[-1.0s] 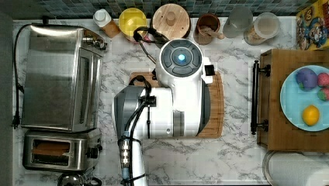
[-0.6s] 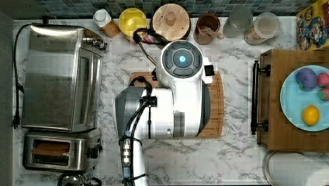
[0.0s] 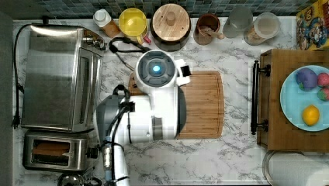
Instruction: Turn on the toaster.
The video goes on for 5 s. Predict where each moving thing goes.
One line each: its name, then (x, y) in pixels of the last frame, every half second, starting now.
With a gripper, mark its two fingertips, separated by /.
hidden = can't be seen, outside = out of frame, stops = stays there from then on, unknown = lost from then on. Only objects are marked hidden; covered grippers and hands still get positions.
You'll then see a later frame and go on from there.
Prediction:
gripper: (156, 89)/(152, 87) (129, 107)/(124, 106) (101, 130)/(95, 130) (89, 144)/(84, 145) (98, 154)/(93, 155) (97, 154)/(92, 155) (100, 152)/(96, 153) (100, 152)/(95, 153) (99, 153)/(94, 154) (93, 152)/(87, 153) (92, 156)/(88, 157)

